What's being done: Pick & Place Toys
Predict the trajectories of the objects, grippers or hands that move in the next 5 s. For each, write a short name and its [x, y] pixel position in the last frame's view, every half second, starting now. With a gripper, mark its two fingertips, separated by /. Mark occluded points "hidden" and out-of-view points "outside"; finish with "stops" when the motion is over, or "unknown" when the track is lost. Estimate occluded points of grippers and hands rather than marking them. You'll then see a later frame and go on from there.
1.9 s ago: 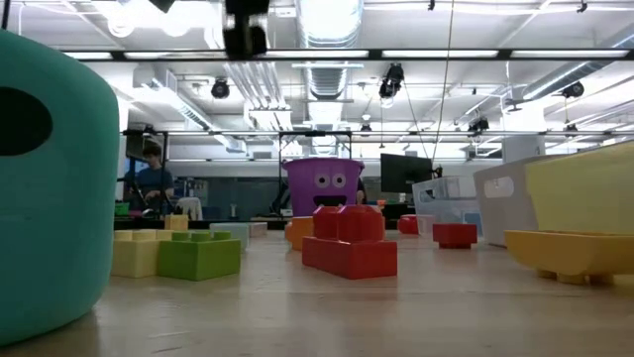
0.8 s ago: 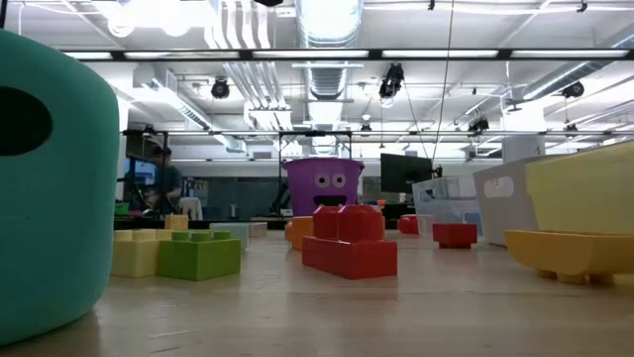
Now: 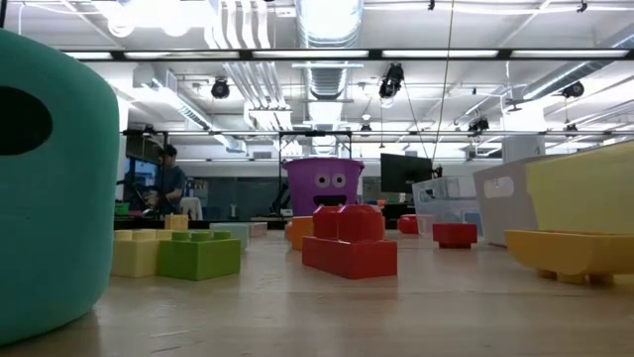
dark green toy block: hidden hidden hidden hidden hidden [412, 49] [455, 155] [464, 202] [463, 208] [462, 213] [462, 213]
robot's left gripper: outside outside outside outside outside outside [152, 112]/[173, 76] [120, 123]/[147, 95] [105, 127]/[132, 98] [96, 132]/[123, 103] [96, 132]/[122, 103]
robot's right gripper: outside outside outside outside outside [431, 57]/[432, 57] [469, 154]/[469, 154] [478, 198]/[478, 198] [468, 208]/[469, 208] [467, 219]/[467, 219] [464, 217]/[465, 217]

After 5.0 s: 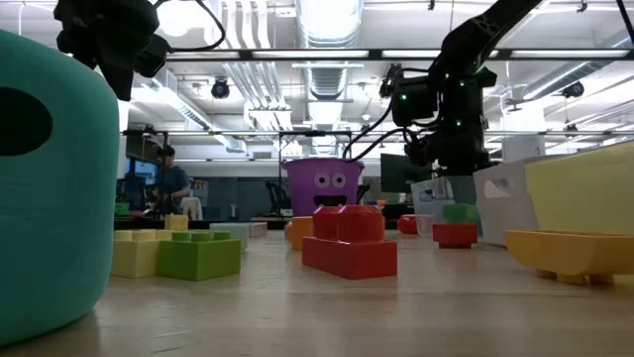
robot's left gripper: [96, 132]/[122, 103] [96, 132]/[122, 103] [95, 132]/[120, 102] [62, 134]/[71, 104] outside outside outside outside outside outside outside
robot's right gripper: [464, 217]/[465, 217] [453, 208]/[454, 209] [450, 205]/[457, 208] [458, 193]/[466, 197] [421, 148]/[431, 155] [409, 138]/[418, 146] [411, 137]/[417, 145] [400, 132]/[407, 141] stops

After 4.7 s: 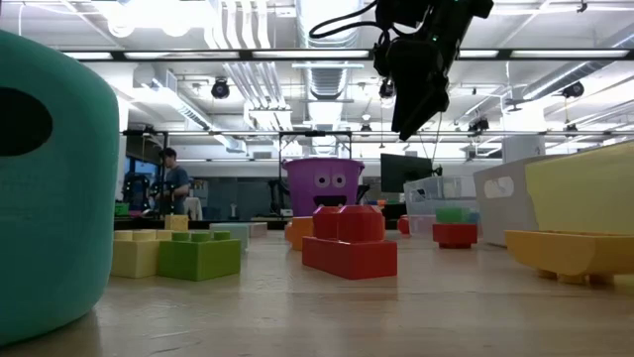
robot's right gripper: [396, 131]/[403, 139] [396, 131]/[403, 139] [396, 129]/[402, 137] [395, 129]/[401, 137] [394, 128]/[401, 137] [394, 128]/[402, 137] [394, 127]/[402, 136] [379, 86]/[383, 105] outside outside outside

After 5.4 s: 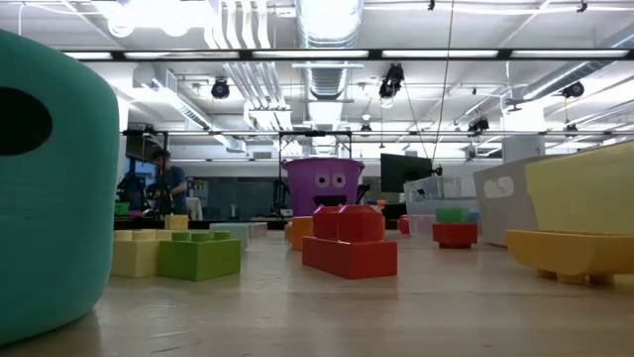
red toy block: hidden hidden hidden hidden hidden hidden hidden [398, 68] [455, 150] [459, 182] [454, 195]
robot's left gripper: outside outside outside outside outside outside outside [192, 81]/[221, 37] [164, 100]/[196, 63] stops
robot's right gripper: outside outside outside outside outside outside outside [380, 82]/[387, 90] [429, 166]/[437, 171] [430, 190]/[435, 193] [418, 208]/[422, 209]

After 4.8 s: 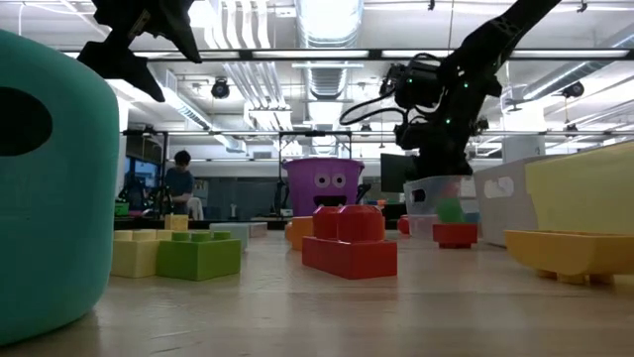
dark green toy block: [451, 212] [446, 219] [445, 222] [444, 223] [443, 223] [445, 222] [452, 223] stops
red toy block: [452, 191] [457, 200] [465, 204] [474, 215] [475, 219] [477, 222] hidden hidden hidden hidden hidden
robot's right gripper: [418, 205]/[423, 207] [430, 216]/[434, 216] [436, 220]/[439, 221] [444, 232]/[448, 233] [441, 233]/[445, 234] [438, 230]/[449, 232] [449, 220]/[460, 223] [433, 143]/[449, 159] [406, 161]/[416, 166] [418, 201]/[428, 204] [414, 208]/[424, 211]

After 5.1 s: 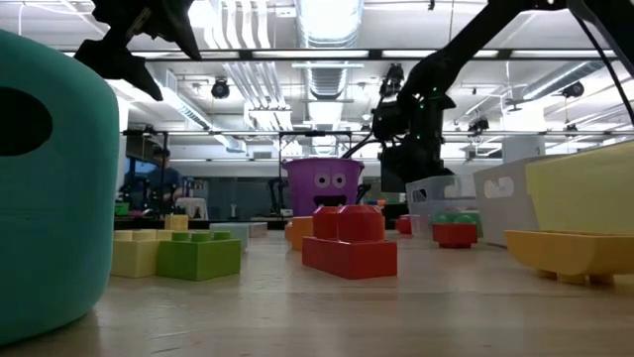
rounded red toy block: [409, 224] [405, 222] [412, 217] [430, 178] [456, 164] [457, 190] [456, 202] [456, 206] [457, 208] [459, 215] [459, 215]
robot's right gripper: [413, 211]/[424, 215] [409, 219]/[419, 221] [421, 220]/[421, 220] [427, 170]/[428, 170] [475, 164]/[475, 164] [464, 196]/[464, 196] [466, 213]/[466, 213] [467, 218]/[467, 218] [468, 218]/[468, 218] [468, 218]/[472, 218] [466, 209]/[472, 210]

